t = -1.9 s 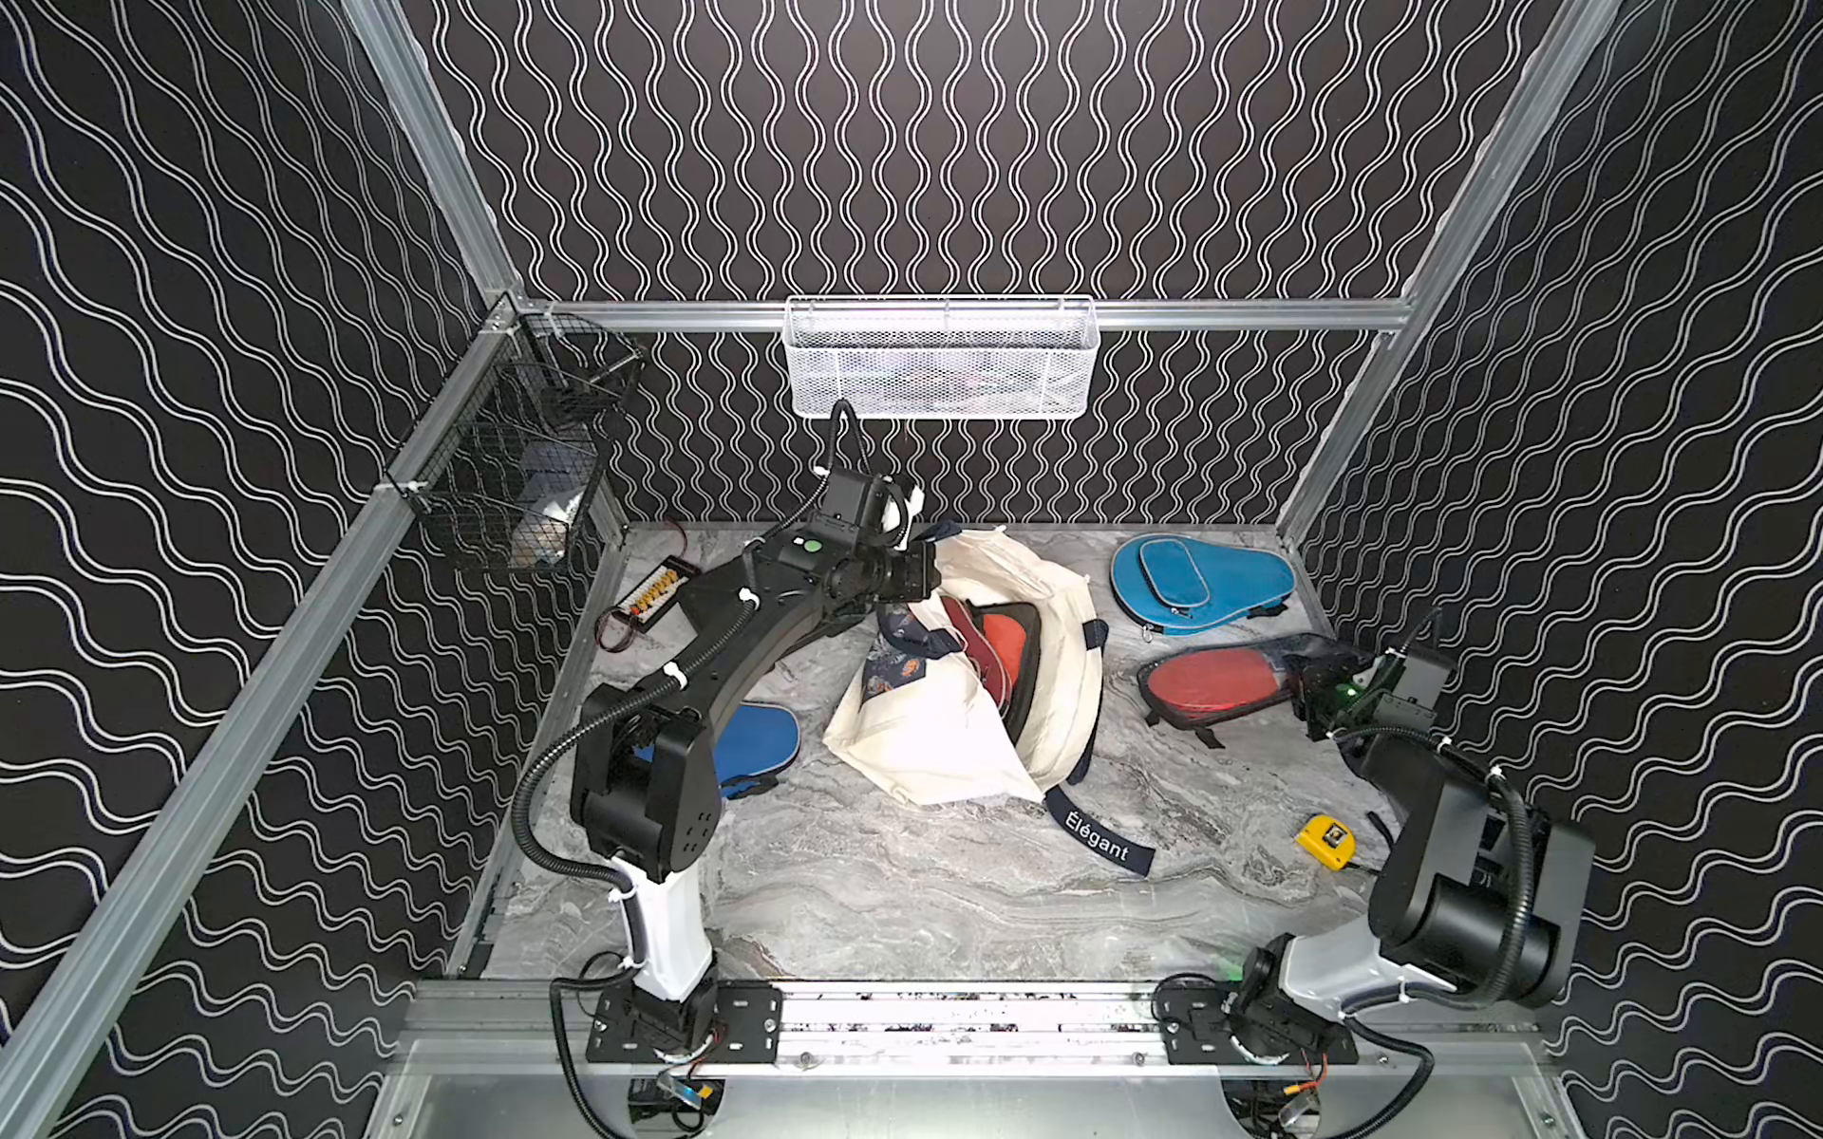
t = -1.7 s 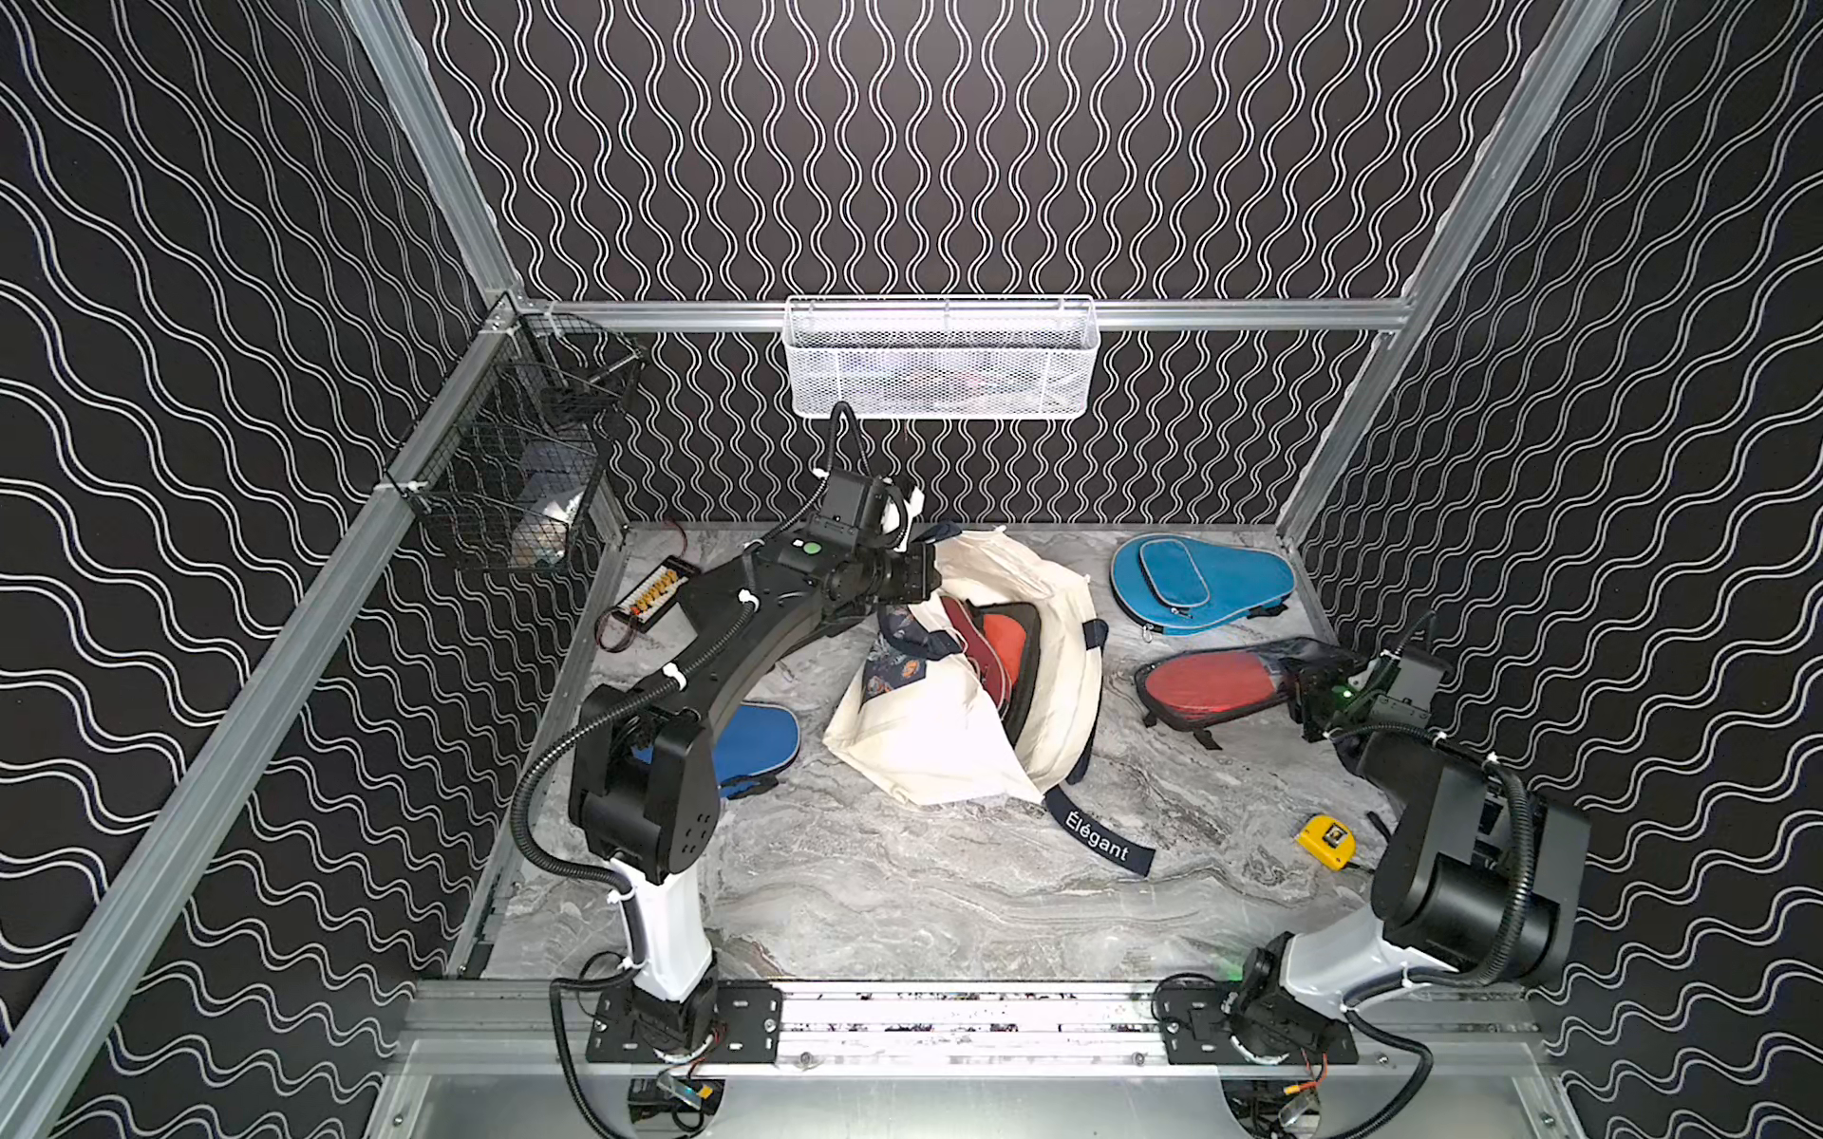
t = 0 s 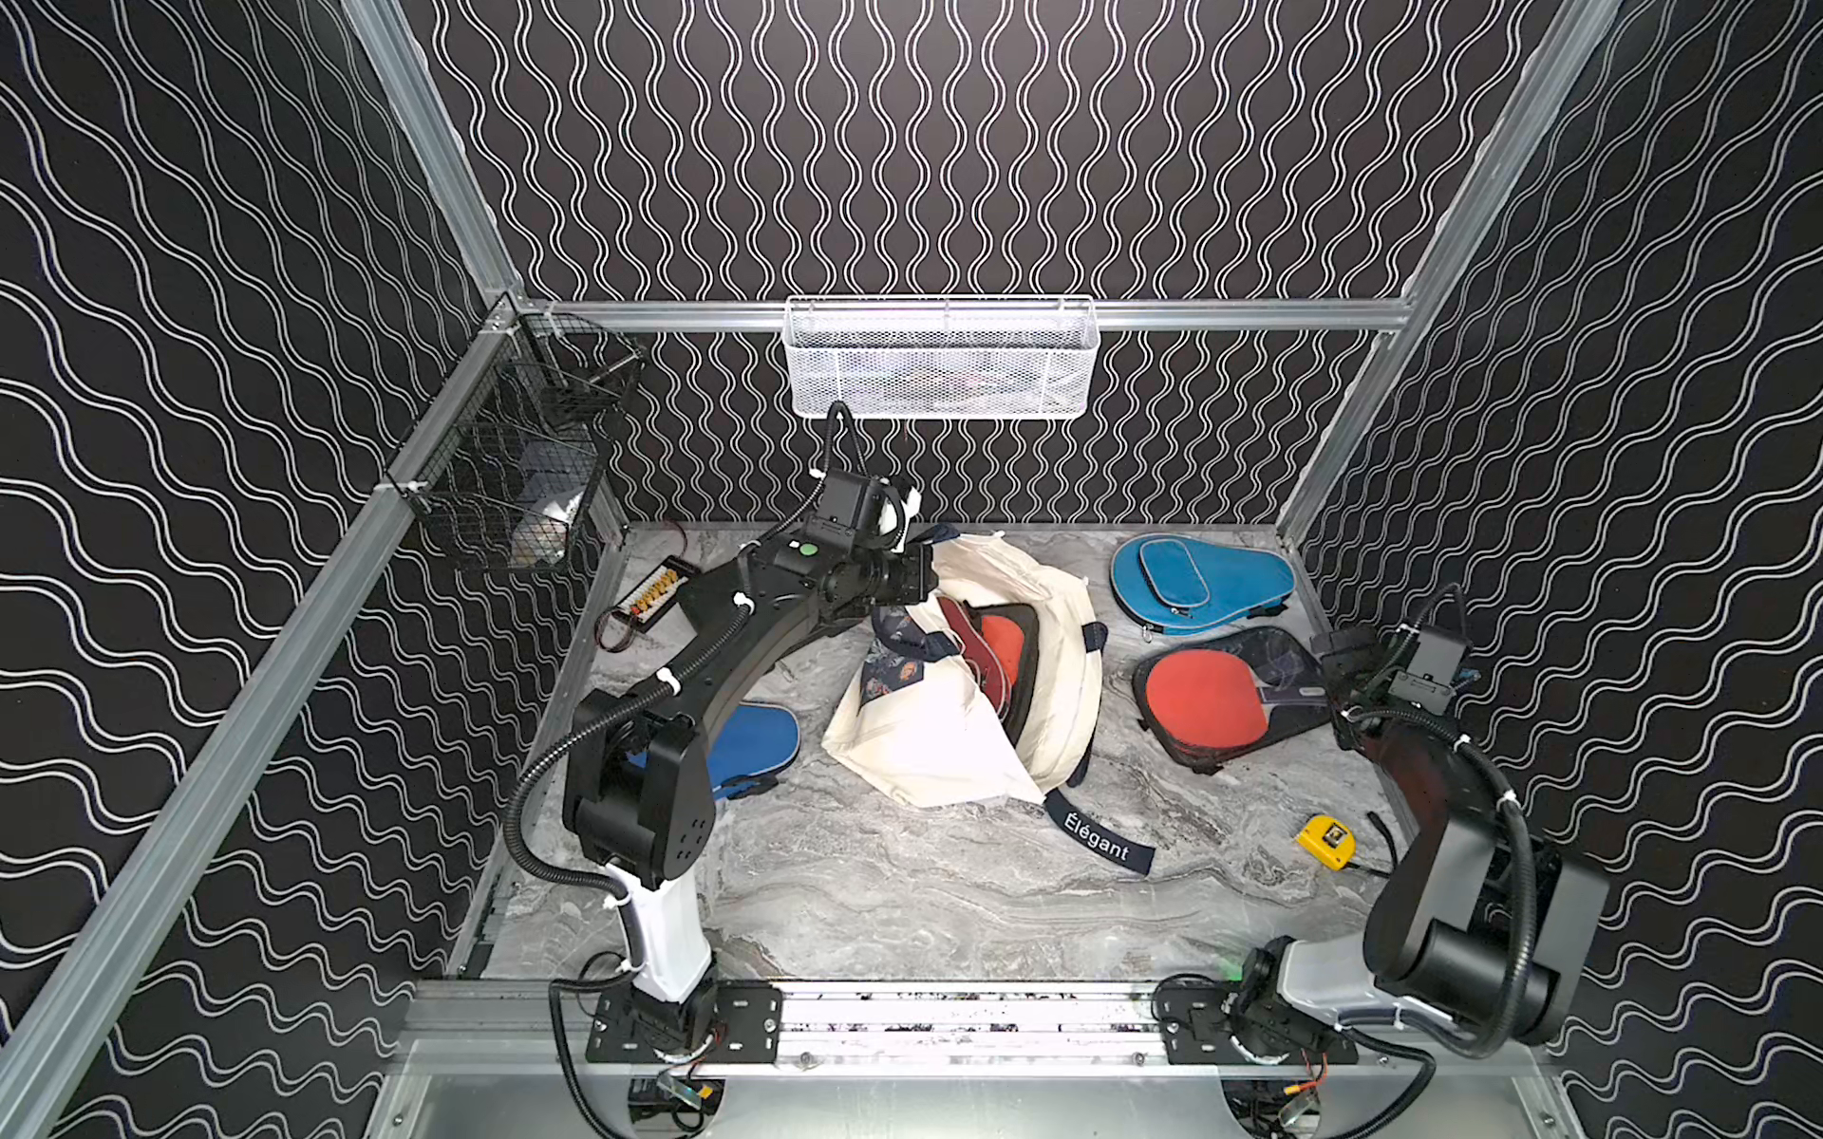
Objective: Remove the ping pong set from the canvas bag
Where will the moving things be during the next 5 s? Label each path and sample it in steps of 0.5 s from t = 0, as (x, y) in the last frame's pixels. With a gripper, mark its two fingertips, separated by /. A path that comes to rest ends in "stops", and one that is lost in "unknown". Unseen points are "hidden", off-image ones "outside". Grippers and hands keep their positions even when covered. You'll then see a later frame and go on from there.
cream canvas bag: (963, 675) (963, 675) (963, 675) (968, 681) (968, 729) (941, 761) (943, 763) (951, 769) (934, 735) stops
maroon paddle case: (963, 678) (963, 678) (963, 678) (966, 692) (963, 740) (938, 766) (940, 766) (949, 769) (951, 723) stops
black case with orange-red paddle: (994, 683) (994, 683) (994, 683) (1000, 698) (1003, 749) (978, 777) (980, 777) (991, 780) (986, 732) stops
robot's left gripper: (934, 580)/(936, 580) (934, 580)/(936, 580) (935, 581)/(937, 581) (933, 589)/(936, 589) (902, 641)/(904, 641) (884, 680)/(886, 681) (886, 677)/(889, 678) (910, 672)/(912, 672) (950, 617)/(952, 617) (958, 629)/(960, 629) (970, 640)/(973, 640)
robot's right gripper: (1324, 639)/(1342, 707) (1161, 577)/(1200, 620) (1054, 619)/(1081, 637) (1063, 622)/(1066, 624) (1060, 669)/(1063, 670) (1008, 699)/(1012, 699) (1022, 664)/(1051, 668) (1018, 699)/(1055, 699) (994, 734)/(1035, 742) (987, 722)/(1020, 742) (983, 722)/(1014, 743)

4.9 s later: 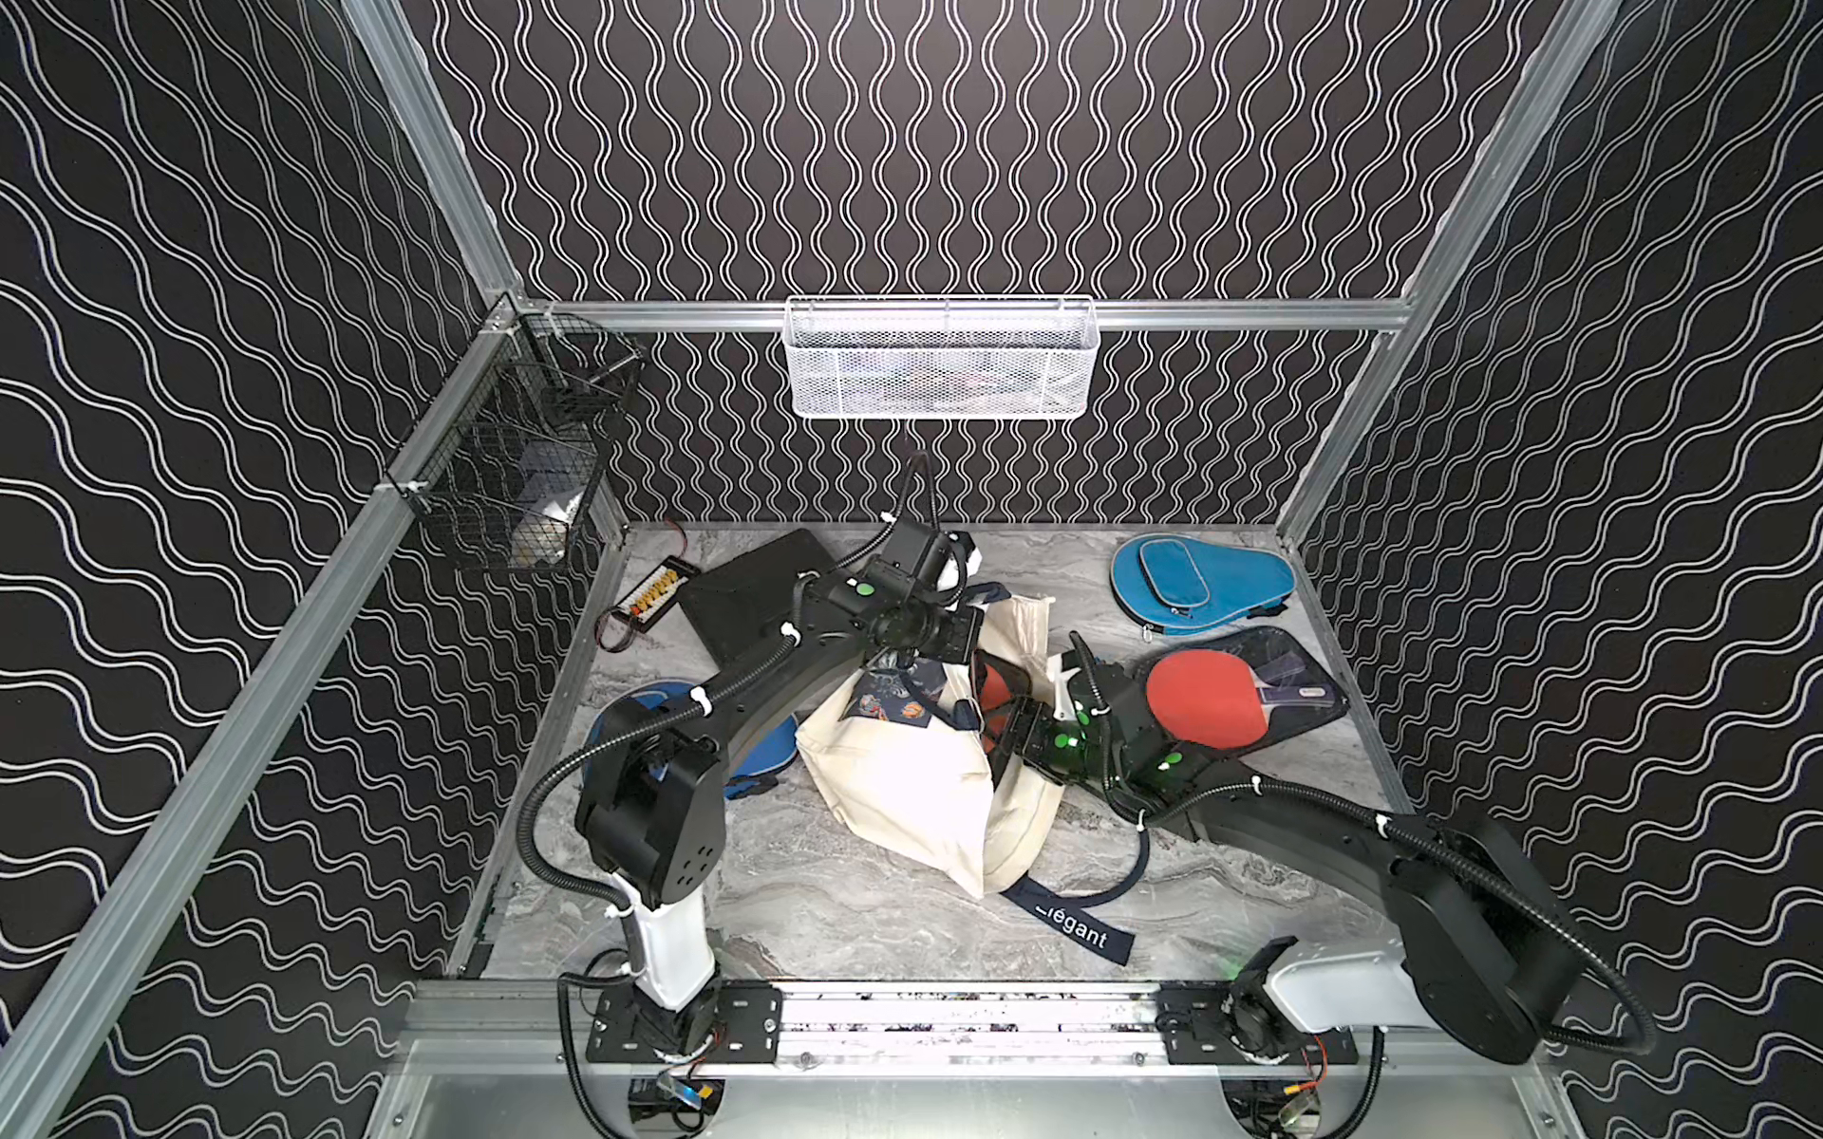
robot's right gripper: (977, 721)/(1009, 742) (975, 723)/(1010, 738) (968, 736)/(1004, 755) (960, 733)/(994, 755) (951, 728)/(985, 747) (963, 711)/(989, 725) (958, 720)/(994, 735) (944, 710)/(974, 723) (940, 716)/(962, 728) (945, 711)/(956, 726) (955, 703)/(956, 704)

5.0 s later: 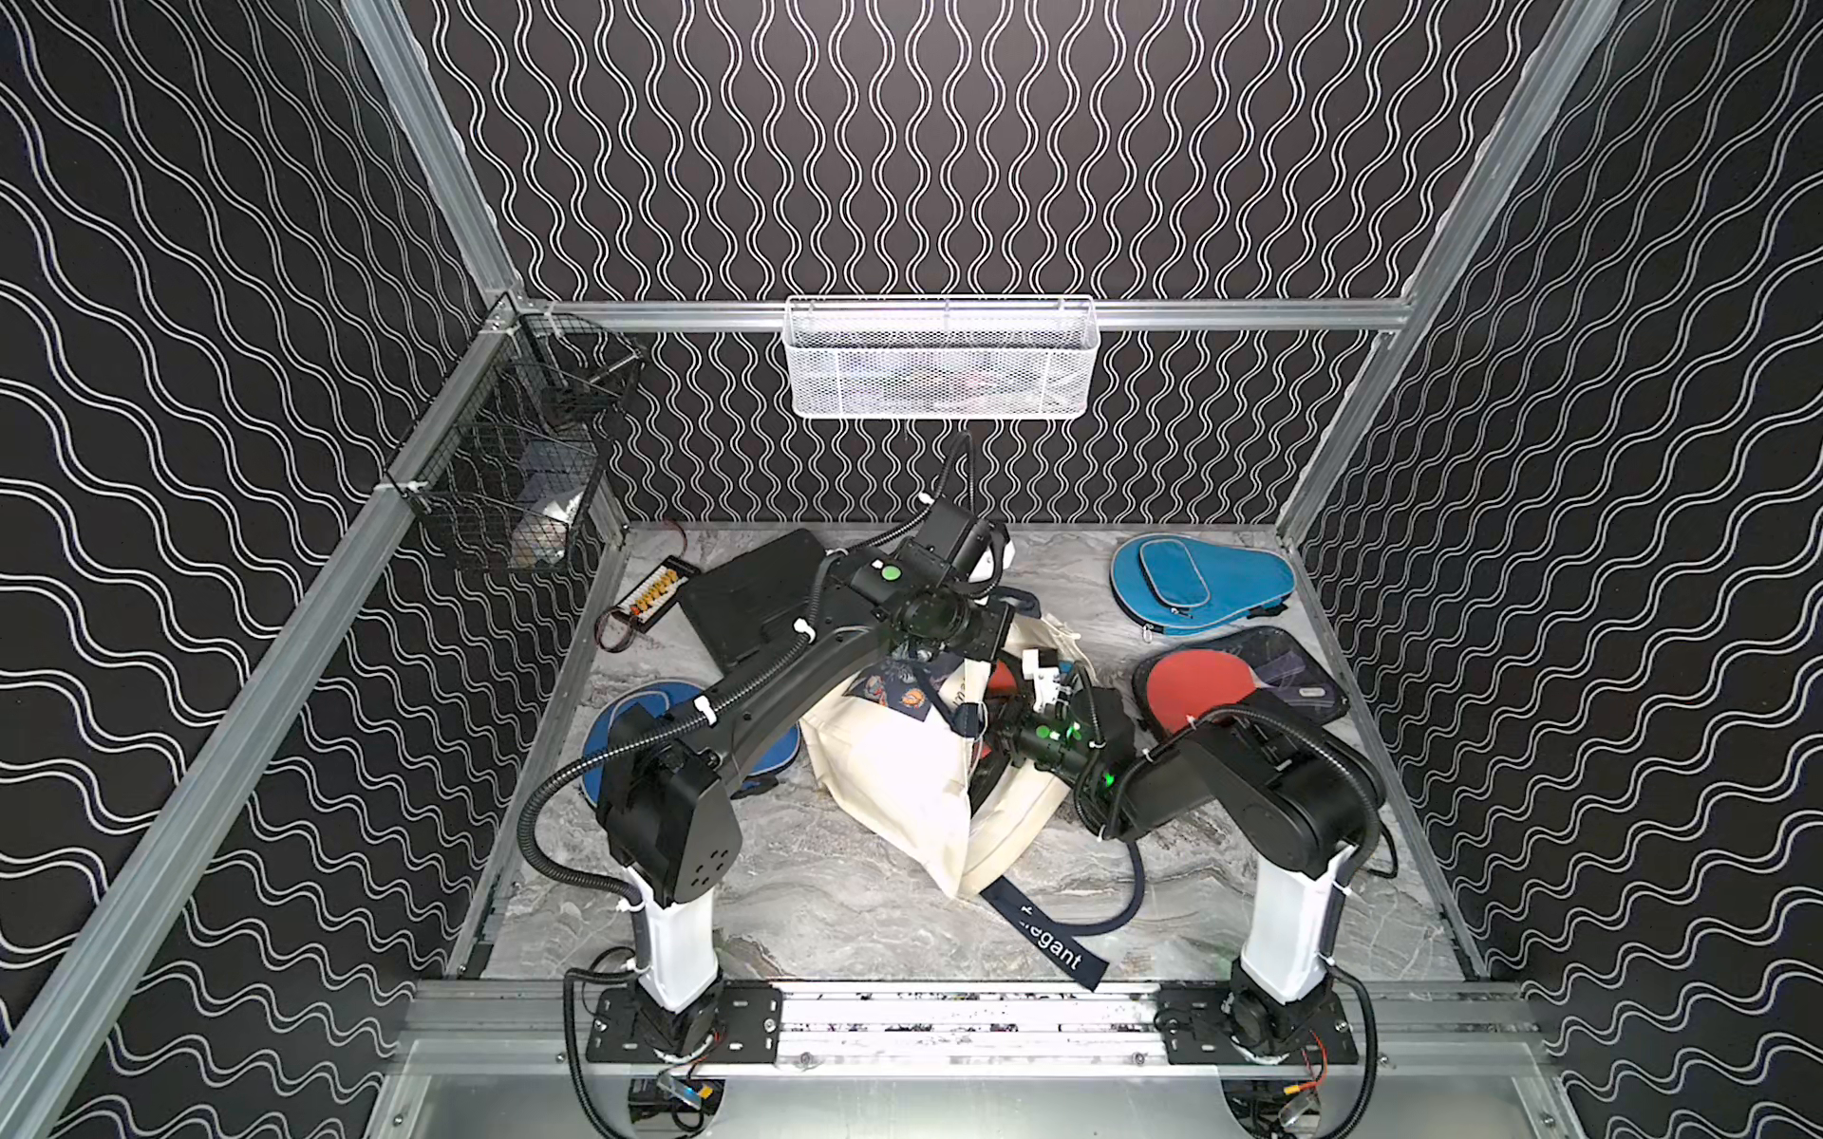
cream canvas bag: (940, 752) (937, 738) (894, 740) (878, 766) (877, 779) (877, 782) (874, 789) (870, 793) (867, 793) (871, 784) (880, 772)
maroon paddle case: (963, 732) (980, 718) (986, 738) (1064, 612) (1109, 577) (1066, 559) (1023, 551) (1007, 560) stops
black case with orange-red paddle: (983, 746) (983, 740) (929, 746) (907, 770) (903, 779) (903, 782) (899, 787) (896, 790) (896, 788) (904, 780) (914, 769)
robot's left gripper: (999, 639)/(1002, 640) (975, 615)/(978, 616) (899, 625)/(902, 625) (878, 652)/(881, 652) (885, 671)/(888, 671) (896, 681)/(898, 681) (894, 694)/(896, 694) (891, 695)/(893, 695) (886, 688)/(888, 688) (888, 672)/(891, 672) (895, 653)/(897, 653)
robot's right gripper: (955, 703)/(956, 704) (978, 700)/(981, 702) (1015, 709)/(1019, 710) (1096, 592)/(1100, 594) (1152, 577)/(1154, 581) (1097, 560)/(1098, 565) (1044, 549)/(1044, 553) (1033, 564)/(1034, 578) (1045, 543)/(1057, 594) (1056, 653)/(1093, 692) (970, 749)/(1012, 769)

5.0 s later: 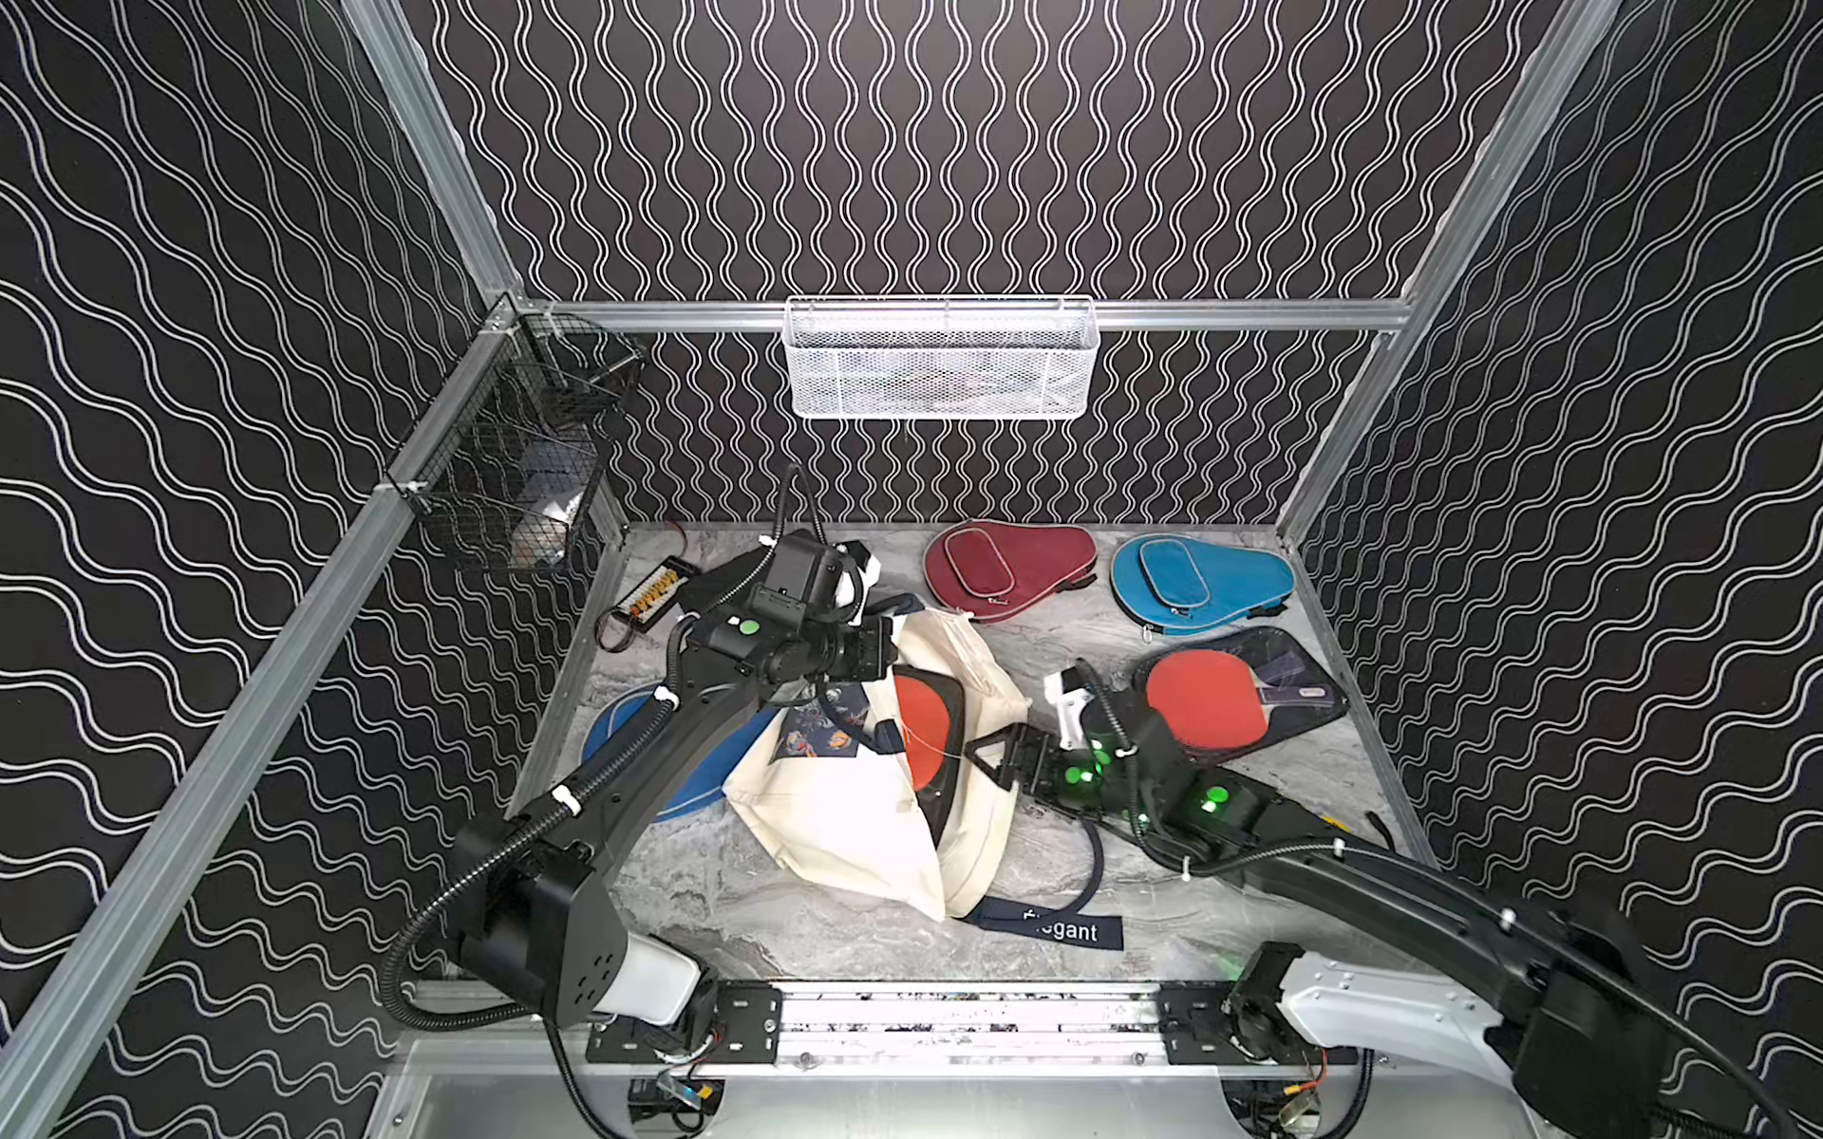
robot's left gripper: (895, 653)/(897, 653) (890, 660)/(892, 660) (893, 664)/(895, 664) (899, 674)/(901, 675) (912, 679)/(914, 680) (917, 681)/(920, 682) stops
robot's right gripper: (969, 749)/(1012, 769) (933, 740)/(978, 760) (917, 752)/(961, 772) (924, 752)/(968, 774) (926, 756)/(968, 776) (895, 773)/(944, 778) (889, 793)/(946, 789) (902, 777)/(951, 790) (902, 757)/(943, 780) (895, 756)/(921, 773) (895, 754)/(908, 768)

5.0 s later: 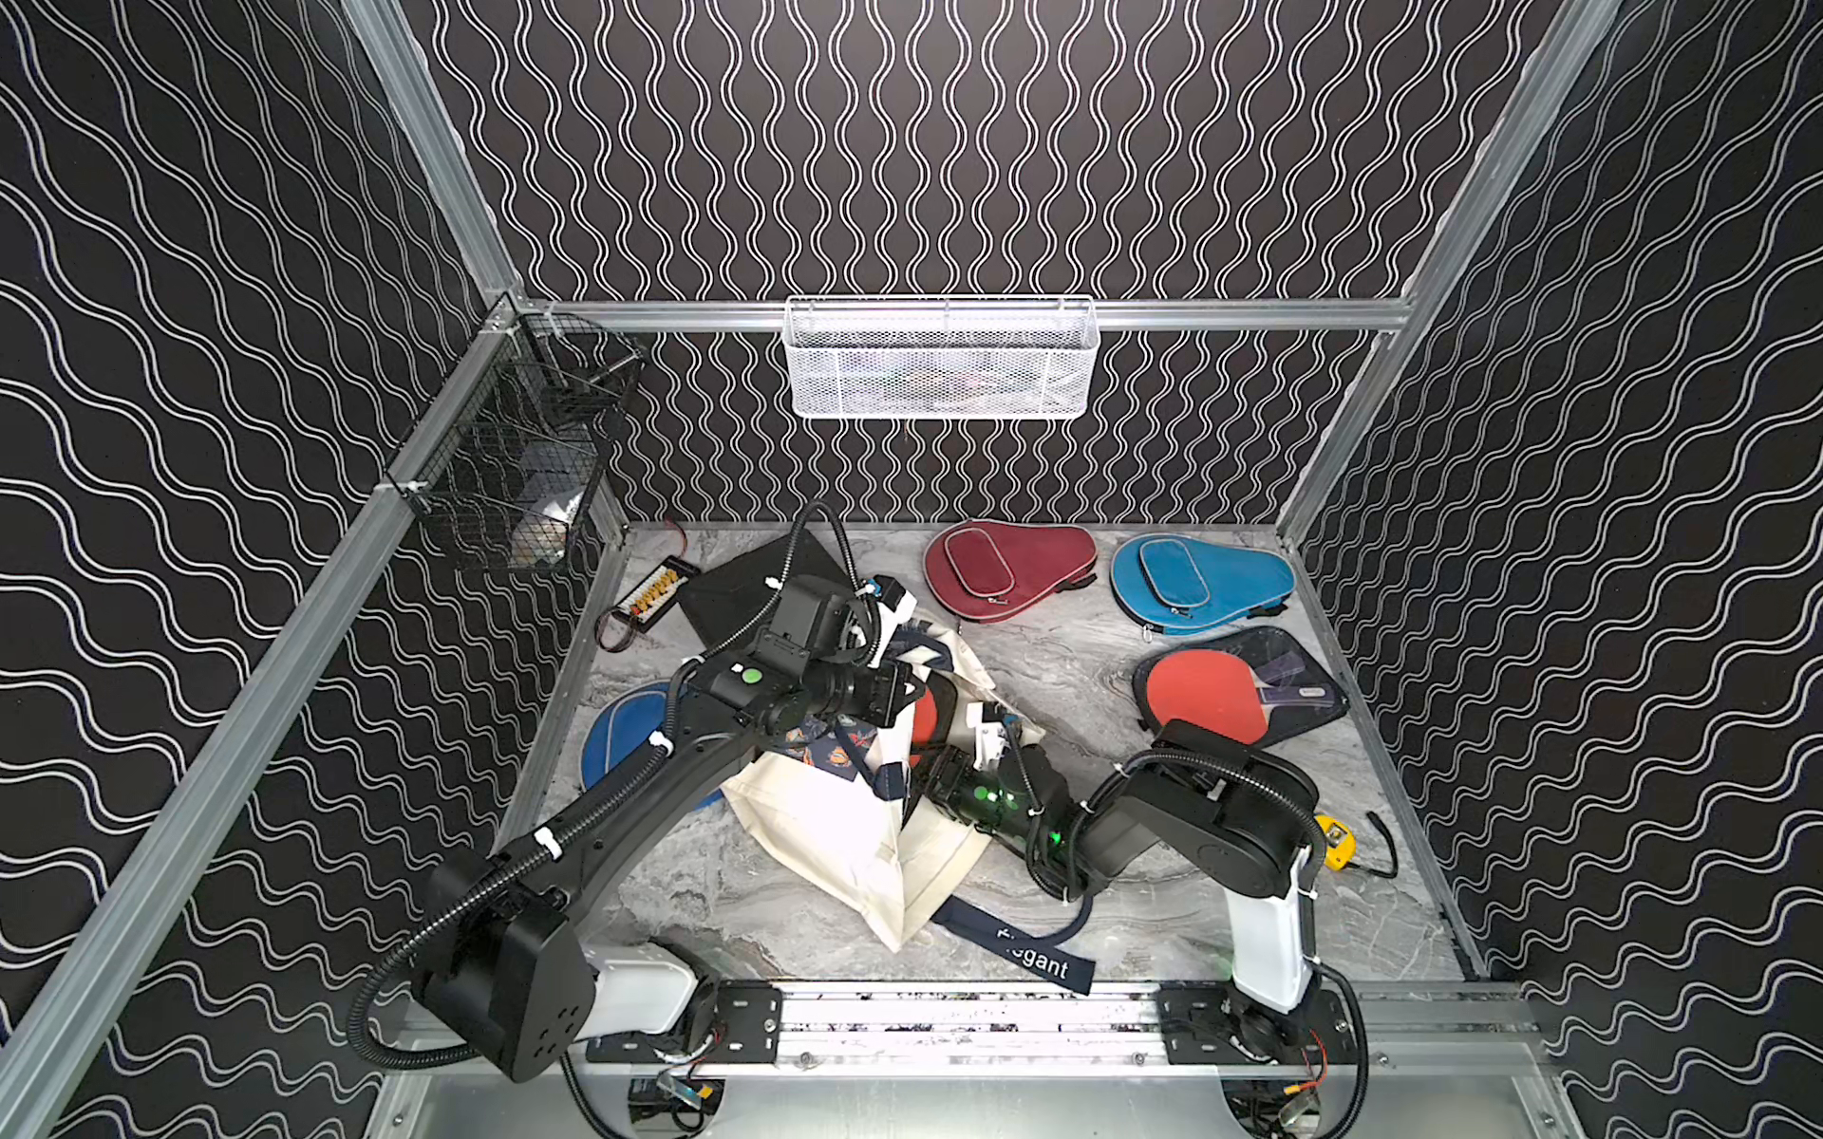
cream canvas bag: (877, 786) (880, 780) (871, 784) (864, 784) (879, 781) (906, 757) (918, 754) (927, 759) (935, 769) (913, 732) (897, 710)
black case with orange-red paddle: (909, 772) (911, 769) (926, 767) (948, 766) (986, 734) (1015, 696) (1065, 625) (1159, 562) (1154, 572) (1119, 614) (1090, 641)
robot's left gripper: (924, 689)/(926, 690) (928, 685)/(930, 686) (926, 683)/(928, 684) (907, 670)/(909, 670) (905, 666)/(906, 666) (896, 664)/(898, 665) (895, 665)/(897, 666) (901, 669)/(904, 669) (910, 671)/(911, 671) (879, 628)/(881, 628) (869, 622)/(870, 622)
robot's right gripper: (895, 754)/(908, 768) (901, 739)/(902, 740) (915, 753)/(918, 755) (964, 765)/(968, 766) (1021, 726)/(1025, 727) (1058, 675)/(1061, 677) (1103, 621)/(1106, 623) (1197, 563)/(1201, 568) (1196, 562)/(1199, 567) (1149, 612)/(1151, 617) (1114, 641)/(1116, 646)

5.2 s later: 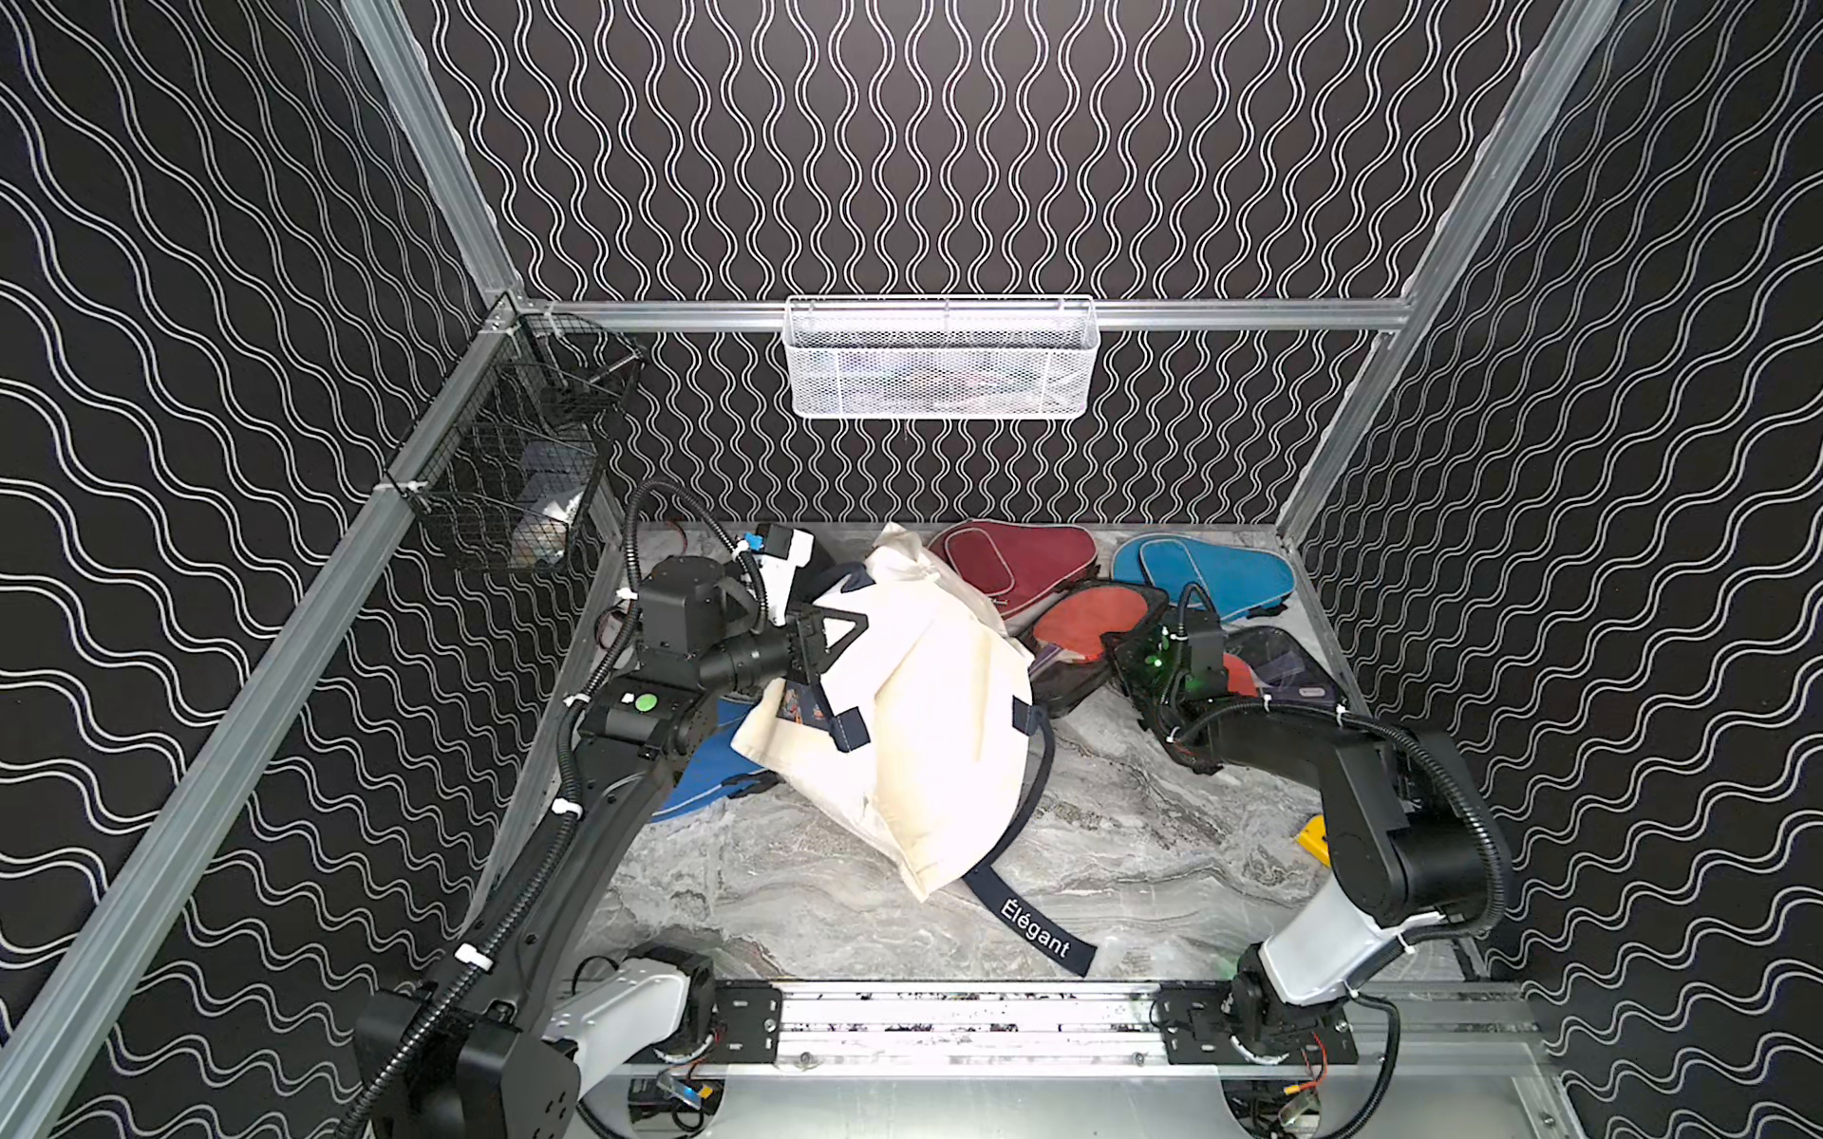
cream canvas bag: (894, 709) (892, 702) (887, 698) (886, 700) (886, 702) (881, 704) (877, 705) (902, 714) (973, 743) (1026, 771) (1035, 791)
robot's left gripper: (865, 621)/(867, 621) (856, 614)/(857, 615) (852, 613)/(854, 613) (852, 613)/(854, 614) (853, 614)/(855, 615) (854, 616)/(855, 616) (853, 616)/(855, 616) (852, 605)/(853, 605) (953, 641)/(954, 641) (1046, 684)/(1047, 685) (1051, 725)/(1053, 726)
robot's right gripper: (1104, 636)/(1110, 650) (1083, 628)/(1105, 675) (1057, 633)/(1092, 685) (1058, 644)/(1098, 692) (1093, 632)/(1136, 669) (1007, 688)/(1042, 682) (971, 678)/(988, 675) (994, 630)/(995, 630) (1078, 679)/(1079, 680) (1146, 715)/(1148, 718) (1145, 737)/(1146, 739)

